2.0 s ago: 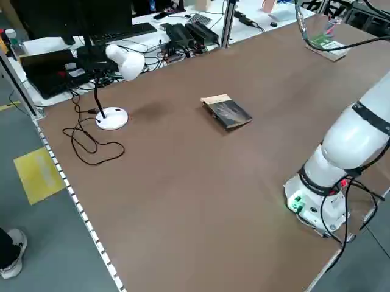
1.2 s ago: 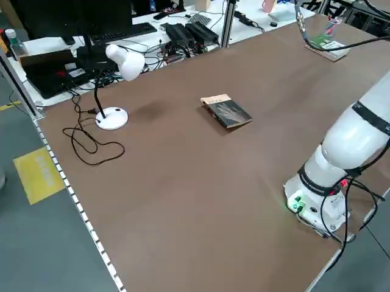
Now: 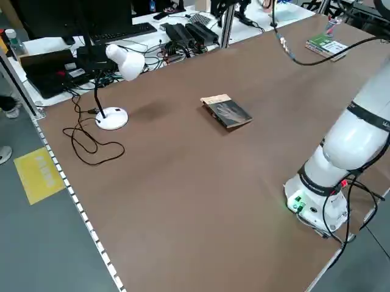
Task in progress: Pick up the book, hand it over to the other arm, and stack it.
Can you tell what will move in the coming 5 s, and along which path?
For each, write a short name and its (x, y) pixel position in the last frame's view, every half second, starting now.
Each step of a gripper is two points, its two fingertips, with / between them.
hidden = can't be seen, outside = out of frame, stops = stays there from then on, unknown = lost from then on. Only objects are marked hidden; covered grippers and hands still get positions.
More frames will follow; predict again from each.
left gripper: (220, 26)/(241, 17) (208, 47)/(229, 39) (204, 61)/(224, 53) (200, 74)/(220, 65) (197, 87)/(216, 77) (197, 93)/(215, 83) (197, 98)/(215, 88) (197, 103)/(215, 93) (197, 106)/(215, 96) (198, 110)/(215, 98) (199, 111)/(216, 99)

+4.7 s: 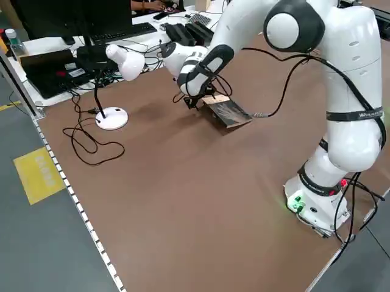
left gripper: (198, 111)/(215, 99) (199, 111)/(216, 99) (200, 111)/(217, 100) (202, 111)/(218, 99) (204, 110)/(220, 97) (205, 110)/(220, 97) (206, 109)/(220, 98) (210, 106)/(218, 100) (212, 104)/(217, 101) (214, 104)/(217, 101) (216, 103)/(219, 101)

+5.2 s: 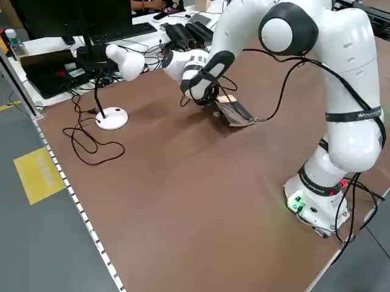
dark-covered book: (232, 111) (233, 105) (237, 92) (246, 74) (260, 54) (274, 34) hidden hidden hidden hidden hidden
left gripper: (217, 103)/(219, 100) (219, 96)/(221, 93) (223, 81)/(224, 79) (230, 64)/(232, 62) (244, 46)/(246, 43) (258, 27)/(260, 25) (274, 21)/(276, 18) (286, 21)/(288, 18) (294, 22)/(296, 20) (303, 24)/(304, 22) (307, 25)/(309, 23)

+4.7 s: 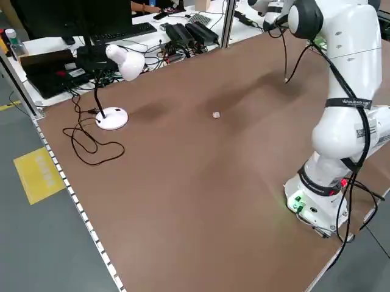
left gripper: (306, 25)/(308, 23) (308, 25)/(310, 23) (310, 26)/(312, 23) (312, 26)/(314, 24) (316, 26)/(318, 24) (320, 27)/(322, 24) (323, 27)/(325, 24) (325, 26)/(327, 24) stops

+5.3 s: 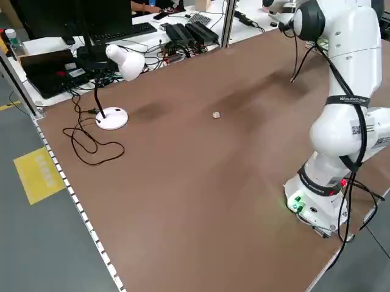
left gripper: (327, 26)/(329, 23) (327, 26)/(329, 23) (327, 26)/(329, 23) (327, 26)/(329, 22) (325, 28)/(330, 21) (324, 29)/(331, 19) (318, 28)/(326, 16) (312, 25)/(320, 13) (294, 19)/(304, 8) (269, 14)/(281, 4) (243, 17)/(259, 8)

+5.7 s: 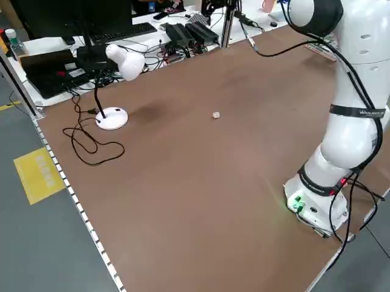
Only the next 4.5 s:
dark-covered book: hidden hidden hidden (345, 30) (343, 31) (341, 33) (339, 34) (338, 35) stops
left gripper: (207, 21)/(229, 15) (211, 24)/(233, 19) (216, 27)/(236, 23) (219, 32)/(239, 28) (220, 41)/(240, 35) (224, 40)/(244, 33) (233, 24)/(254, 15) (237, 17)/(257, 8) stops
right gripper: (351, 26)/(352, 23) (351, 25)/(352, 23) (350, 25)/(351, 23) (349, 25)/(350, 23) (348, 26)/(349, 24) (346, 27)/(347, 25) (345, 28)/(346, 25) (344, 29)/(345, 26) (343, 30)/(345, 27) (342, 32)/(344, 28)

